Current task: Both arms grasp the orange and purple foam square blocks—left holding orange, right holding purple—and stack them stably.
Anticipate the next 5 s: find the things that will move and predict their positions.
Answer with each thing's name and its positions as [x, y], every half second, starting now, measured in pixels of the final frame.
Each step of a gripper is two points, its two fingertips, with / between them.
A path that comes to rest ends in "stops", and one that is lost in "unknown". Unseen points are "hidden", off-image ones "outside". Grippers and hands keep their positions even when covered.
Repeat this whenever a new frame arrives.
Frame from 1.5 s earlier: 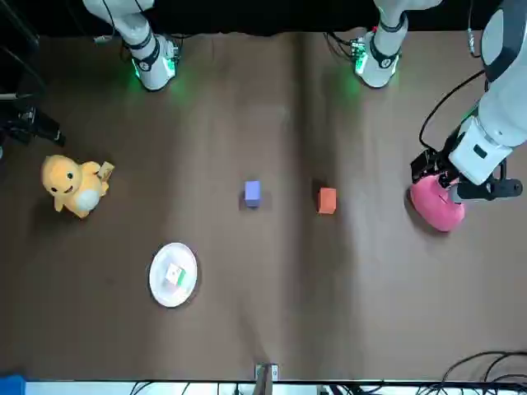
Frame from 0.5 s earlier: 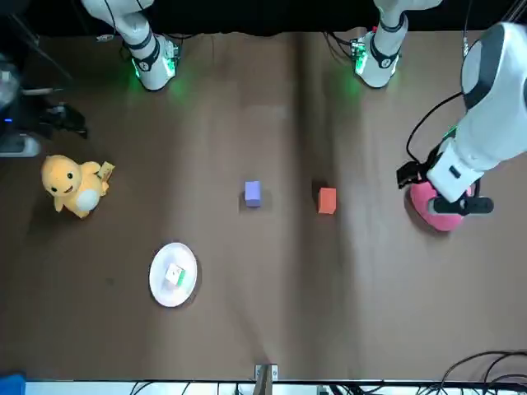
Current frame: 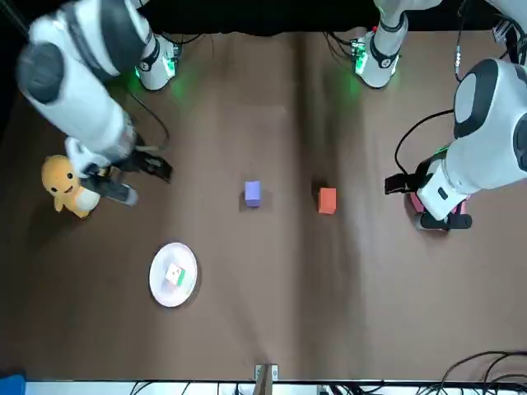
left gripper: [168, 180]/[170, 167] [189, 199]/[188, 181] [210, 218]/[206, 196] [223, 216]/[221, 190] [234, 214]/[234, 185] [244, 213]/[245, 183] [251, 211]/[251, 182] [253, 210]/[254, 182] stops
right gripper: [385, 179]/[386, 193] [385, 176]/[389, 198] [385, 172]/[391, 203] [373, 168]/[368, 204] [357, 169]/[349, 204] [340, 171]/[337, 204] [331, 174]/[330, 204] [329, 176]/[329, 206] stops

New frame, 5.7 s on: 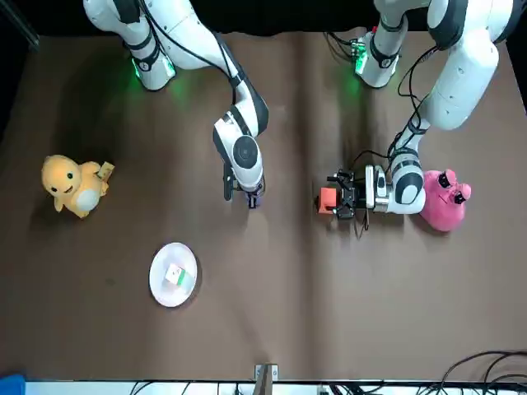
purple foam block: [254, 194] [254, 194] [254, 194] [254, 194] [251, 200] [253, 199] [255, 196] [257, 194] [262, 191] [266, 189] [270, 191]
orange foam block: [327, 201] [327, 201] [327, 201] [327, 199] [322, 198] [304, 198] [283, 198] [277, 202] [272, 199] stops
left gripper: [253, 207]/[254, 186] [253, 207]/[254, 186] [253, 207]/[254, 186] [253, 207]/[254, 186] [249, 212]/[251, 192] [250, 212]/[253, 191] [251, 210]/[254, 190] [254, 207]/[256, 187] [257, 205]/[261, 185] [262, 203]/[266, 182] [266, 204]/[269, 184]
right gripper: [327, 179]/[326, 208] [326, 182]/[325, 211] [325, 185]/[325, 213] [325, 188]/[323, 211] [321, 187]/[318, 209] [303, 187]/[300, 209] [283, 188]/[280, 210] [277, 191]/[274, 214] [272, 188]/[268, 209] stops

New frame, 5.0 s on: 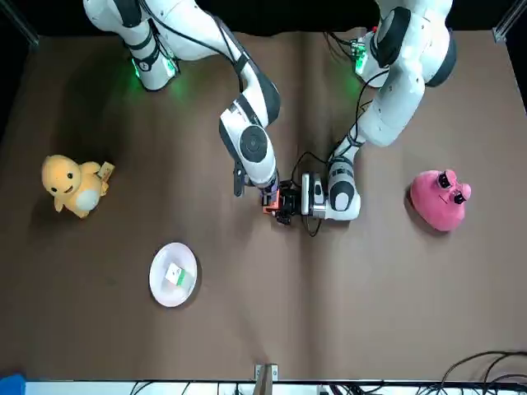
right gripper: [272, 190]/[268, 211] [272, 190]/[268, 211] [272, 190]/[268, 211] [272, 190]/[268, 211] [272, 190]/[268, 211] [272, 190]/[268, 211] [272, 190]/[268, 211] [272, 191]/[268, 213] [272, 191]/[270, 217] [273, 191]/[272, 220] [278, 192]/[277, 221]

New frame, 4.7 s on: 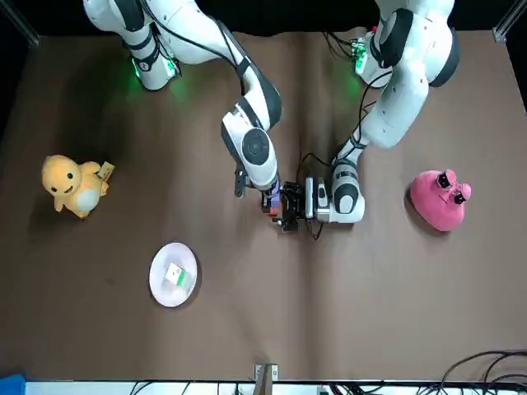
left gripper: [266, 211]/[273, 183] [267, 210]/[273, 181] [260, 216]/[267, 186] [235, 221]/[238, 192] [171, 200]/[177, 185] [107, 189]/[107, 177] [63, 168]/[63, 156] [63, 149]/[61, 136] [51, 145]/[49, 132] [58, 144]/[55, 131] [56, 145]/[54, 131]
right gripper: [274, 191]/[273, 221] [281, 192]/[280, 221] [292, 197]/[292, 226] [304, 198]/[305, 229] [315, 188]/[315, 222] [322, 181]/[323, 215] [330, 187]/[334, 215] [337, 194]/[346, 217] [354, 194]/[367, 214] [368, 187]/[369, 193] [390, 171]/[391, 183]

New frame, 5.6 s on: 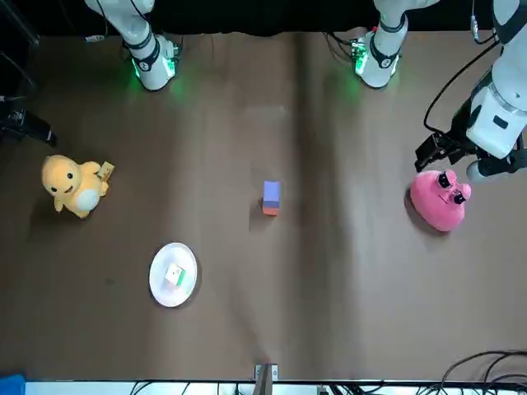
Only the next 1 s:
right gripper: [416, 153]/[417, 170] [420, 151]/[423, 170] [426, 151]/[429, 170]

